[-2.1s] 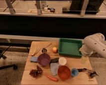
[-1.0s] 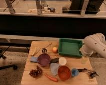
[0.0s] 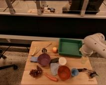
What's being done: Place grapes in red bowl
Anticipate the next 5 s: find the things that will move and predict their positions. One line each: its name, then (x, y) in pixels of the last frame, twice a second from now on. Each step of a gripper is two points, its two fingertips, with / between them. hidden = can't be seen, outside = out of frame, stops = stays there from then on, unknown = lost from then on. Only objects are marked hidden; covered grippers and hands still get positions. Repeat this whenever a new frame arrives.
robot's right gripper: (83, 62)/(80, 50) (83, 62)/(80, 50) (83, 62)/(80, 50) (82, 63)/(79, 51) (79, 67)/(75, 54) (76, 70)/(71, 56) (72, 72)/(67, 59) (70, 74)/(64, 61) (66, 76)/(60, 63) (62, 79)/(56, 66) (58, 82)/(51, 68)

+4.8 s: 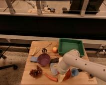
bunch of dark red grapes: (36, 72) (36, 72) (36, 72) (36, 72) (36, 72) (36, 72) (36, 72) (36, 72) (36, 72) (36, 74) (35, 75)
robot's right gripper: (59, 81)/(53, 67) (56, 83)/(49, 68) (51, 83)/(44, 69) (48, 83)/(42, 69) (44, 83)/(37, 70) (41, 82)/(34, 70) (39, 81)/(33, 69) (38, 80)/(31, 68) (38, 80)/(31, 69) (37, 78)/(32, 71) (35, 76)/(34, 75)

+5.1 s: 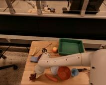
bunch of dark red grapes: (35, 75) (34, 76) (33, 76) (31, 76) (30, 75) (30, 73) (32, 71) (35, 68) (40, 66) (44, 64) (50, 64)
robot's right gripper: (35, 76)/(34, 75) (34, 76)/(34, 75) (34, 76)/(33, 75) (32, 76)/(32, 75) (31, 75)/(30, 75) (31, 74)/(31, 73) (33, 71)/(33, 70) (37, 67)/(36, 67) (41, 65)/(40, 64) (47, 63)/(46, 62) (52, 63)/(52, 62)

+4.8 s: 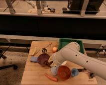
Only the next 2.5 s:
bunch of dark red grapes: (48, 63) (52, 64) (55, 66) (58, 66) (59, 68) (60, 70)
robot's right gripper: (50, 63)/(50, 62) (54, 63)/(54, 62) (57, 65)/(57, 64) (60, 65)/(60, 65) (62, 67)/(62, 67) (63, 70)/(62, 69)

